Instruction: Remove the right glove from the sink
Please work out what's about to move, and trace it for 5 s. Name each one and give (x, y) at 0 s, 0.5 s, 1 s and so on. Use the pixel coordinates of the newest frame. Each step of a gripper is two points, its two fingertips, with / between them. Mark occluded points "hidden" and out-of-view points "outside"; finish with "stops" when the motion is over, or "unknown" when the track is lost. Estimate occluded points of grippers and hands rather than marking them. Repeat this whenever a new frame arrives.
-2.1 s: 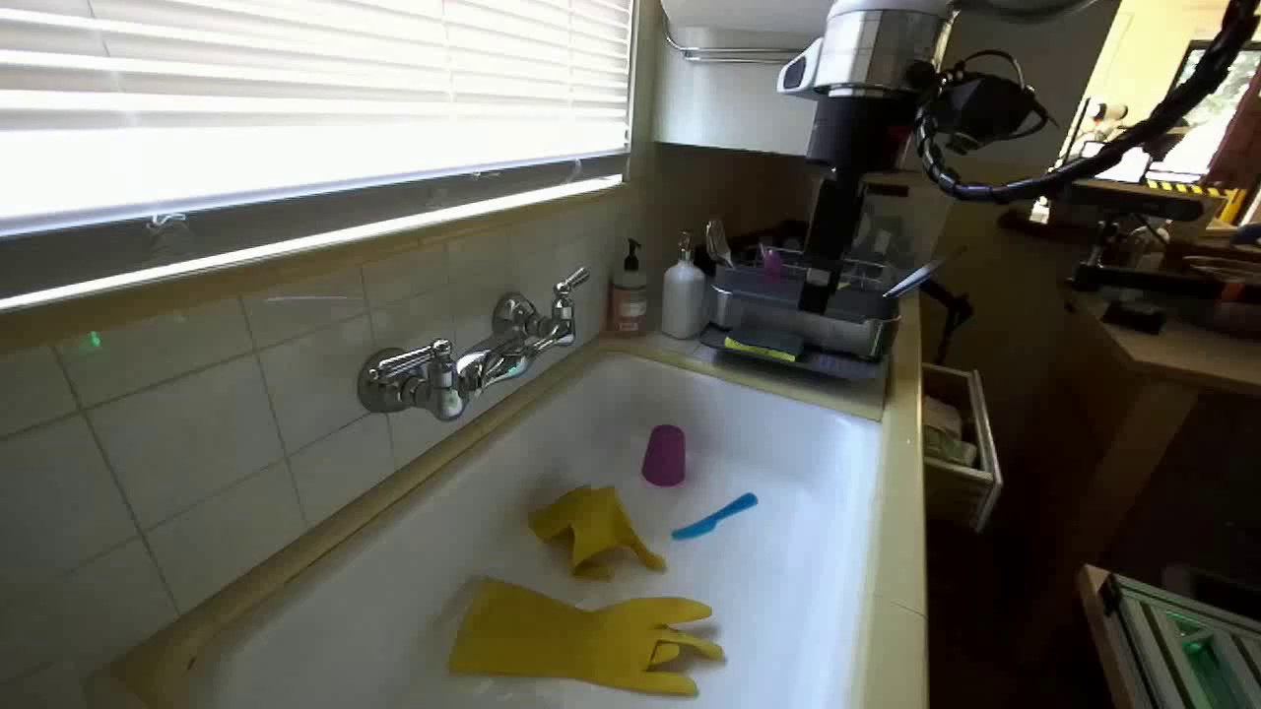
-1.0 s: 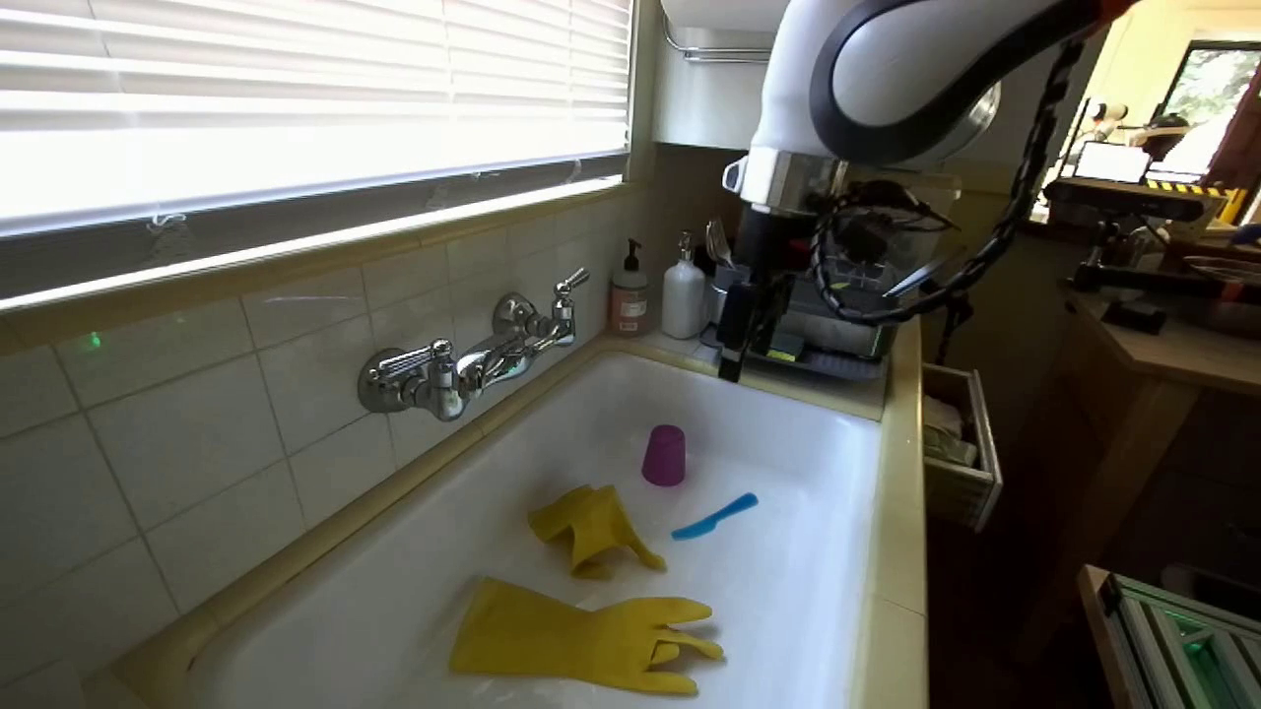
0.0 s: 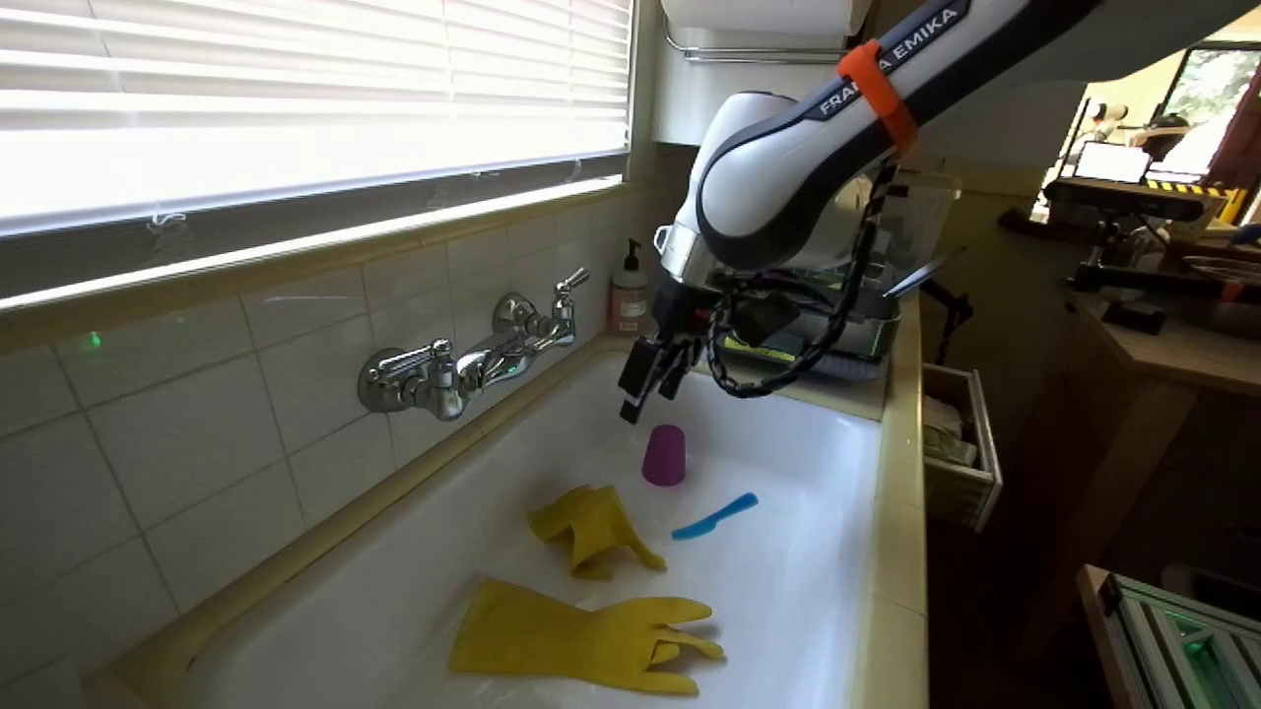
gripper: (664, 397)/(630, 420) (667, 408)/(636, 435) (669, 436)/(640, 467) (668, 453)/(640, 483) (664, 448)/(629, 474) (650, 451)/(607, 467) (623, 468)/(577, 478) (617, 486)/(571, 496) (592, 502)/(570, 507) (586, 498)/(585, 498) (581, 484)/(581, 484)

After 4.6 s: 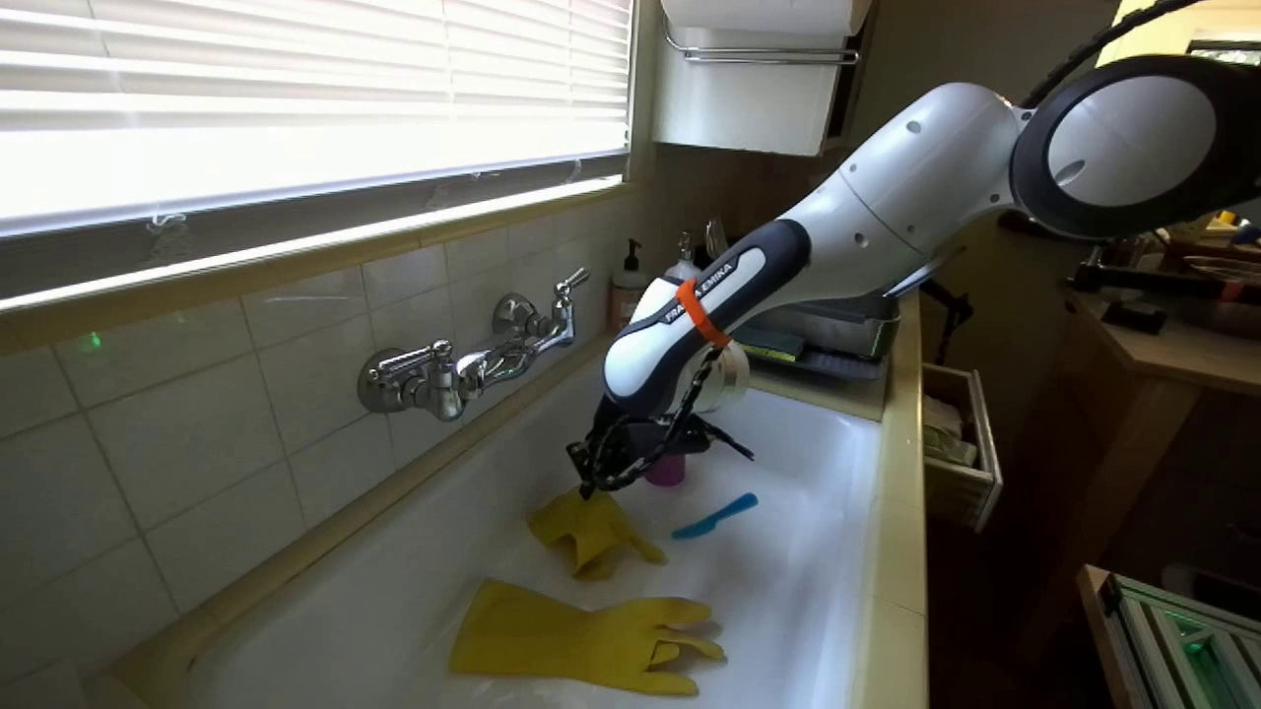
yellow rubber glove: (589, 530) (587, 519) (608, 499) (631, 478) (658, 456) (695, 433) (719, 431) (745, 442) (771, 432) (797, 421) (824, 419)
gripper: (587, 496)/(586, 496) (581, 480)/(581, 480) (597, 464)/(596, 464) (621, 450)/(621, 450) (655, 414)/(655, 415) (692, 390)/(691, 390) (718, 383)/(717, 383) (746, 395)/(745, 395) (777, 399)/(776, 399) (798, 367)/(797, 366) (835, 366)/(834, 366)

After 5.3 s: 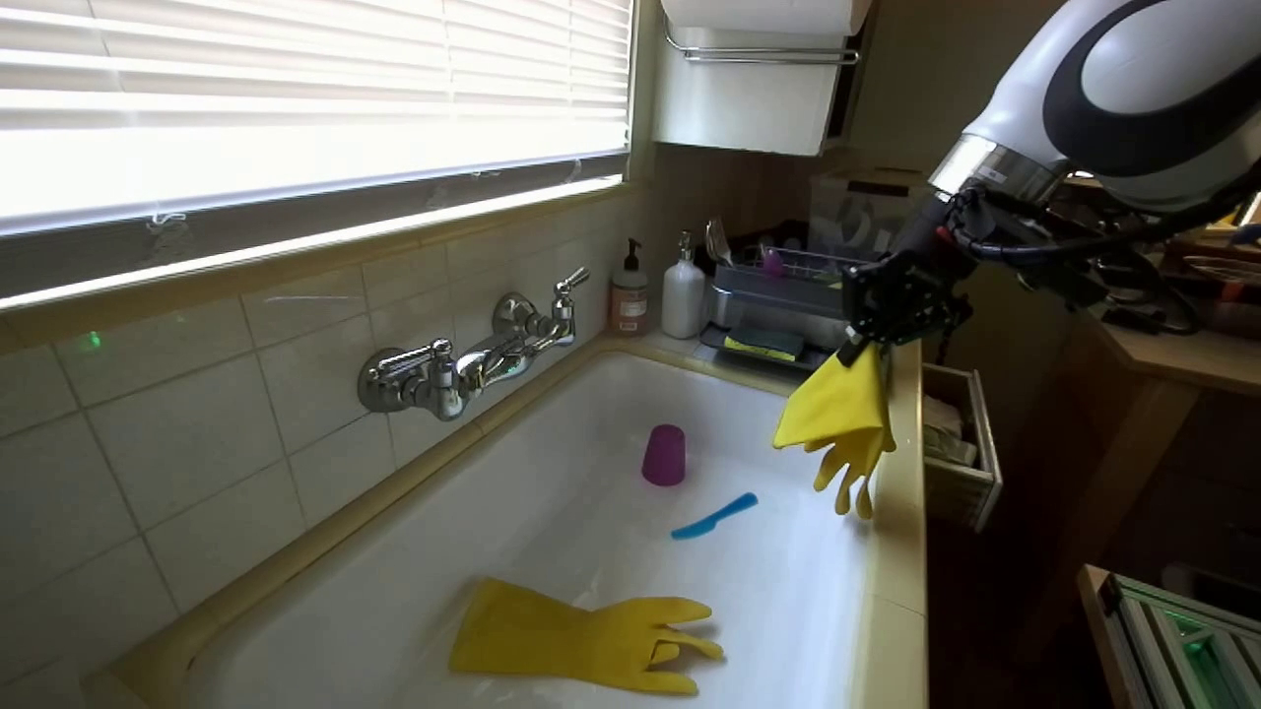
yellow rubber glove: (841, 420) (857, 423) (873, 426) (923, 415) (973, 412) (979, 437) (953, 437) (925, 434) (899, 433) (889, 448) (891, 463)
gripper: (845, 365)/(844, 365) (846, 365)/(844, 365) (861, 375)/(860, 374) (926, 361)/(924, 361) (978, 355)/(977, 354) (982, 382)/(981, 382) (953, 395)/(951, 395) (912, 389)/(911, 389) (880, 384)/(879, 384) (860, 398)/(859, 398) (857, 417)/(856, 417)

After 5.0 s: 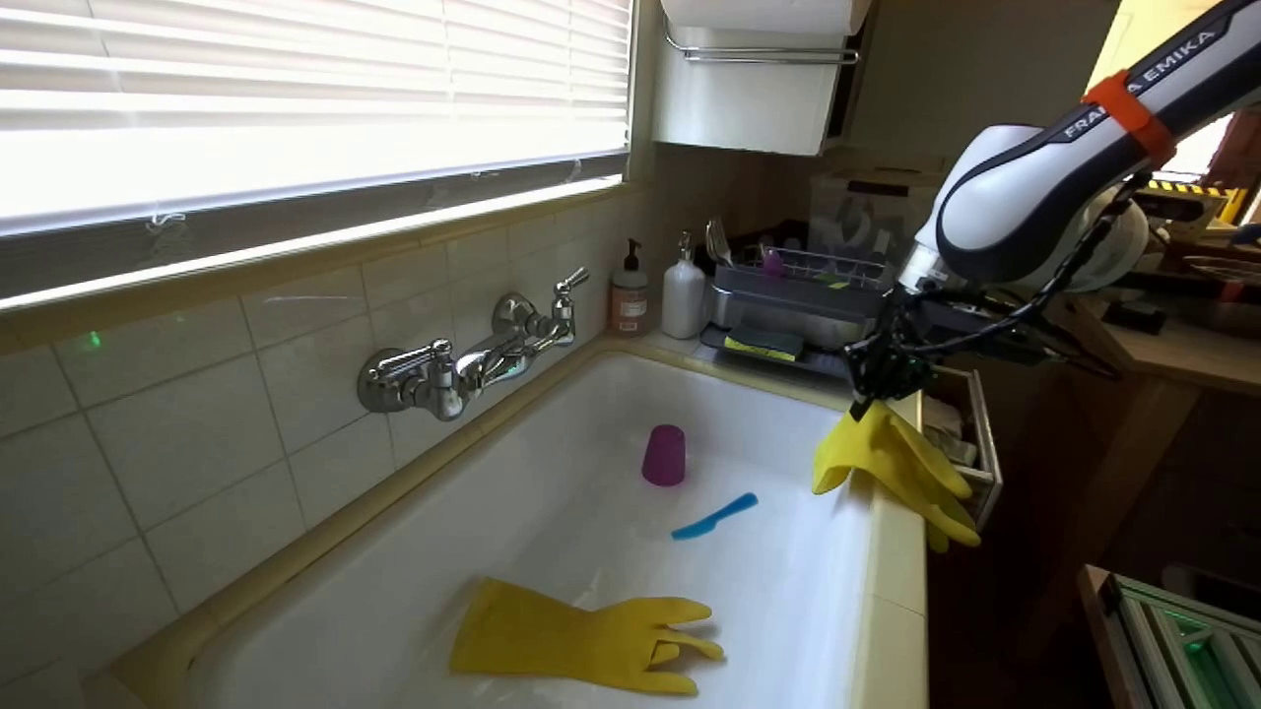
yellow rubber glove: (891, 463) (891, 473) (889, 477) (887, 469) (875, 449) (880, 441) (895, 437) (902, 422) (926, 429) (964, 437) (967, 440)
gripper: (857, 417)/(856, 417) (862, 437)/(861, 437) (859, 440)/(858, 440) (848, 430)/(847, 430) (834, 408)/(833, 407) (845, 402)/(844, 401) (873, 395)/(872, 395) (890, 377)/(889, 377) (926, 383)/(925, 383) (968, 387)/(967, 387) (971, 387)/(970, 387)

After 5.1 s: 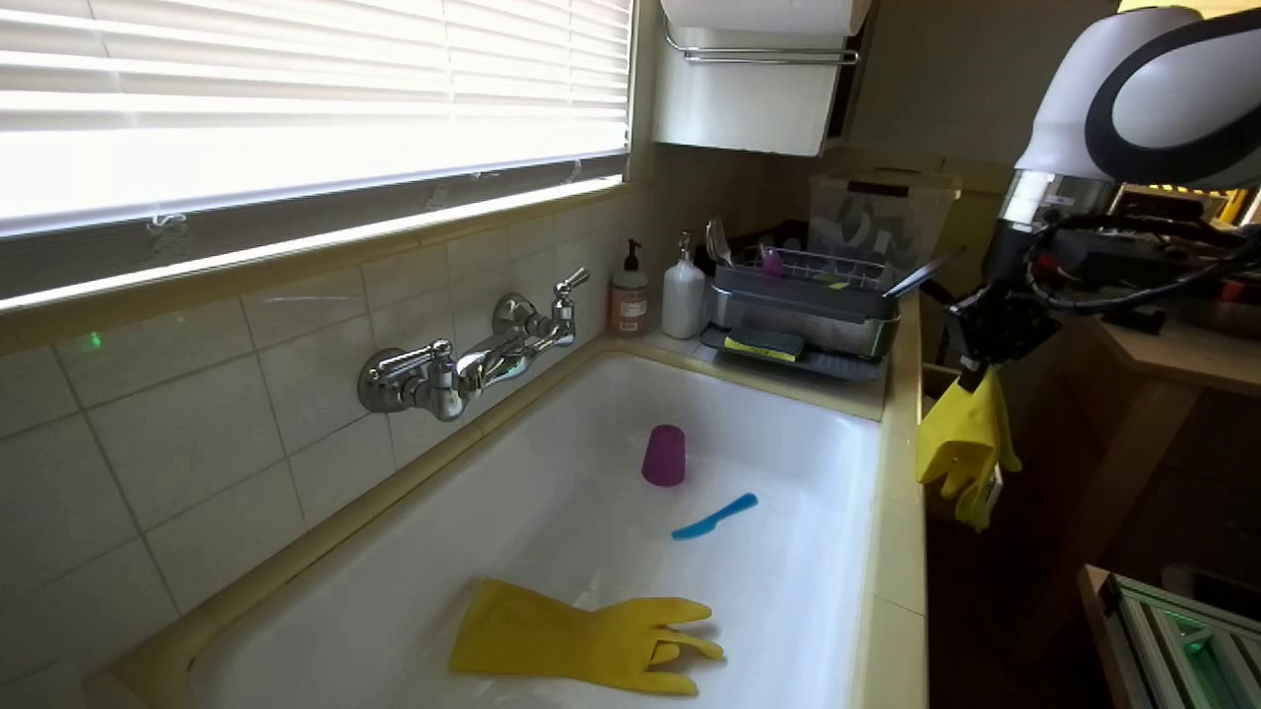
yellow rubber glove: (967, 441) (966, 453) (954, 453) (932, 443) (904, 423) (897, 439) (889, 455) (894, 466) stops
gripper: (970, 389)/(969, 389) (969, 408)/(968, 408) (941, 403)/(940, 403) (904, 390)/(903, 390) (873, 375)/(872, 375) (852, 391)/(851, 391) (858, 415)/(857, 415) (868, 428)/(867, 428) (874, 441)/(873, 441) (866, 429)/(864, 429) (860, 429)/(855, 428)

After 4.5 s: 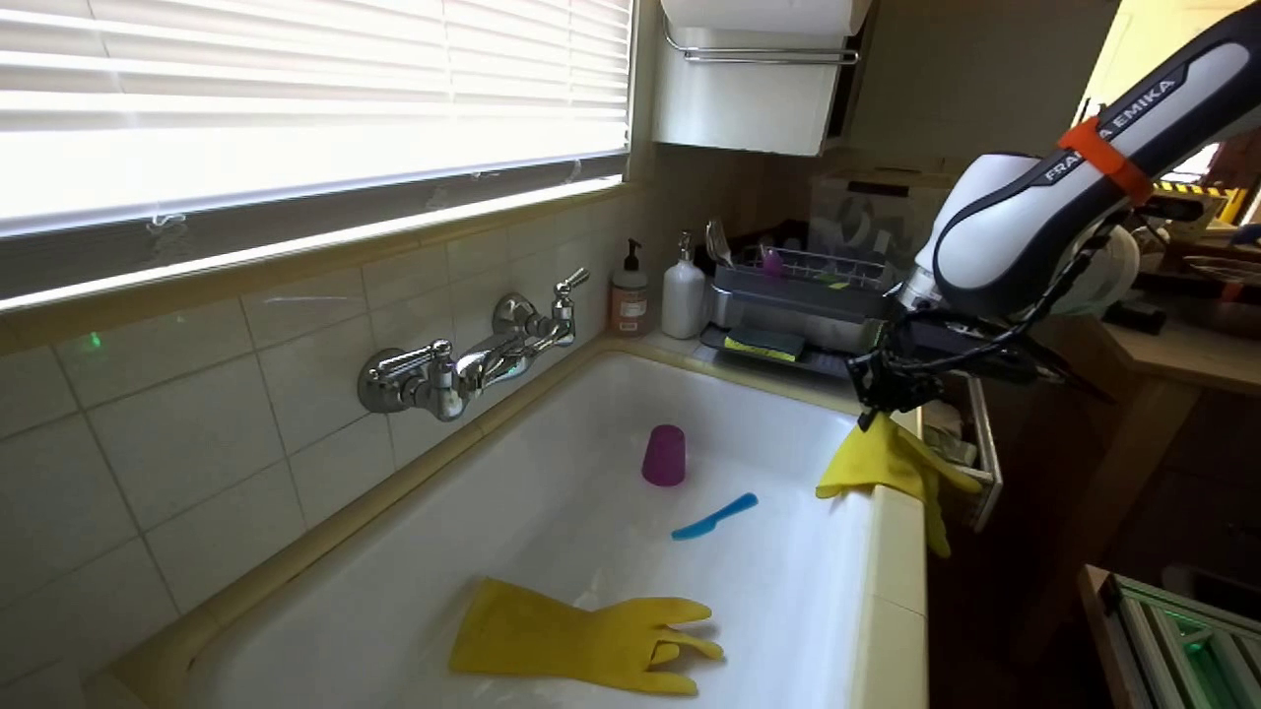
gripper: (865, 428)/(864, 428) (861, 430)/(853, 428) (876, 429)/(834, 419) (885, 429)/(824, 416) (876, 426)/(815, 413) (848, 417)/(786, 407) (802, 427)/(741, 426) (800, 426)/(740, 425) (793, 424)/(734, 424) (798, 425)/(743, 436) (855, 395)/(811, 420)

